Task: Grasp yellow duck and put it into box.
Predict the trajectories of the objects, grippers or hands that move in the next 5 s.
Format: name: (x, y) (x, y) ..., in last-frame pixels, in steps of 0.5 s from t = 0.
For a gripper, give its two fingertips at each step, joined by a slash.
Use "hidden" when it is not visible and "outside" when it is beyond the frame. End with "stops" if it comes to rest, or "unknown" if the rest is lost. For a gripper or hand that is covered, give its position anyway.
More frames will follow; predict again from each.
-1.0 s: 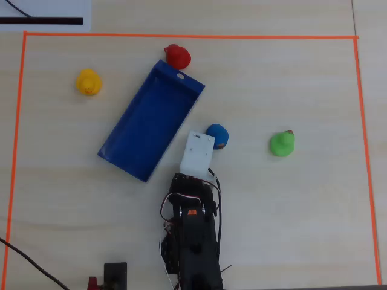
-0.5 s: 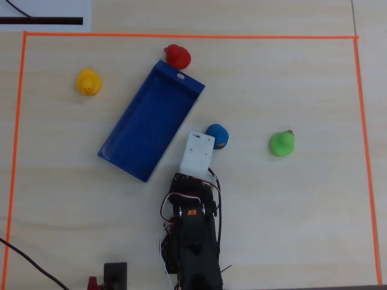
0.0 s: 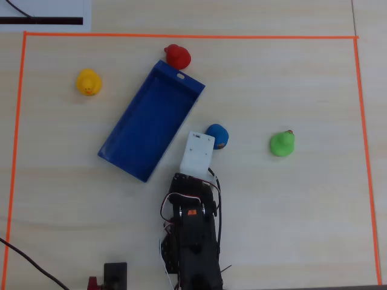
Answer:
gripper: (188, 178)/(187, 178) (188, 178)/(187, 178) (188, 178)/(187, 178) (188, 178)/(187, 178) (188, 178)/(185, 177) (192, 175)/(167, 169) (205, 143)/(175, 133) (121, 140)/(74, 135) (81, 131)/(35, 133) (74, 107)/(31, 114) (108, 81)/(68, 83)

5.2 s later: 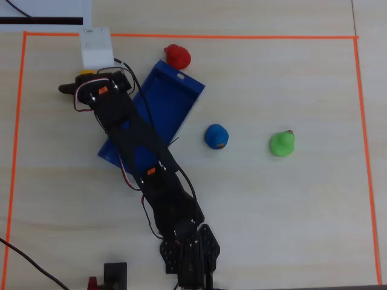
yellow rubber duck: (89, 82) (89, 82) (87, 82) hidden hidden hidden hidden hidden (142, 156) stops
gripper: (104, 85)/(65, 87) (101, 85)/(62, 85) (94, 81)/(64, 80) (94, 71)/(90, 71) (139, 37)/(135, 36) (178, 96)/(175, 95) (173, 133)/(169, 132) (150, 144)/(147, 143) (152, 148)/(131, 142) (156, 151)/(156, 151) (175, 170)/(175, 170)

